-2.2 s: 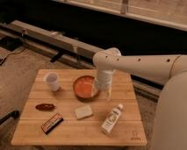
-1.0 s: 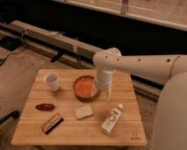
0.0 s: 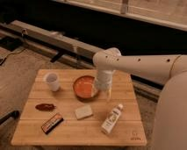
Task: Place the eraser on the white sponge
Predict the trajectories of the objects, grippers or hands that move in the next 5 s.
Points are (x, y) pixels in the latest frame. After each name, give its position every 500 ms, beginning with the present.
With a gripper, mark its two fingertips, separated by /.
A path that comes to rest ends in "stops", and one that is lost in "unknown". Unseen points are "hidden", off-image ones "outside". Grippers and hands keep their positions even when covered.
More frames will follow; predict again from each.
robot's right gripper: (92, 96)/(109, 100) (89, 98)/(106, 100) (72, 111)/(91, 109) (53, 131)/(72, 123) (41, 143)/(59, 130) (41, 142)/(57, 128) (44, 136)/(59, 123) (48, 131)/(62, 119) (50, 132)/(64, 119) (51, 134)/(65, 121) (48, 135)/(62, 122)

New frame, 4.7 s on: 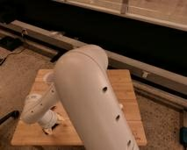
black eraser with orange label: (52, 124) (52, 123) (50, 123) (49, 123) (50, 123) (50, 123) (50, 124) (49, 124) (49, 123) (48, 122) (48, 121)
robot's right gripper: (50, 135)/(64, 122) (47, 135)/(61, 122) (44, 134)/(58, 121) (41, 133)/(55, 119) (42, 133)/(56, 119) (47, 135)/(60, 122) (48, 137)/(62, 124) (46, 135)/(60, 122) (45, 132)/(59, 119) (44, 130)/(58, 118) (44, 128)/(57, 116)

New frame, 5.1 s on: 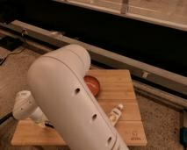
black eraser with orange label: (48, 121) (52, 121) (53, 121) (56, 121) (57, 121) (59, 118) (63, 114) (68, 109) (68, 109) (71, 108) (76, 108)
robot's right gripper: (44, 128)/(57, 115) (45, 126)/(59, 114) (46, 126)/(60, 115) (50, 124)/(58, 118) (54, 120)/(55, 119) (55, 118)/(56, 117) (57, 116)/(59, 115) (65, 108)/(66, 107) (65, 108)/(66, 107) (68, 106)/(69, 105) (73, 108)/(74, 107)

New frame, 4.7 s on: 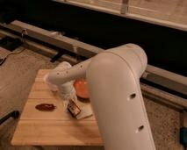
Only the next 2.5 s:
black eraser with orange label: (73, 107) (78, 108) (82, 110) (83, 110) stops
robot's right gripper: (70, 106)/(71, 106) (74, 108)/(76, 108) (79, 109)/(80, 108) (80, 109)/(81, 108) (81, 109)/(83, 108) (77, 112)/(87, 106)

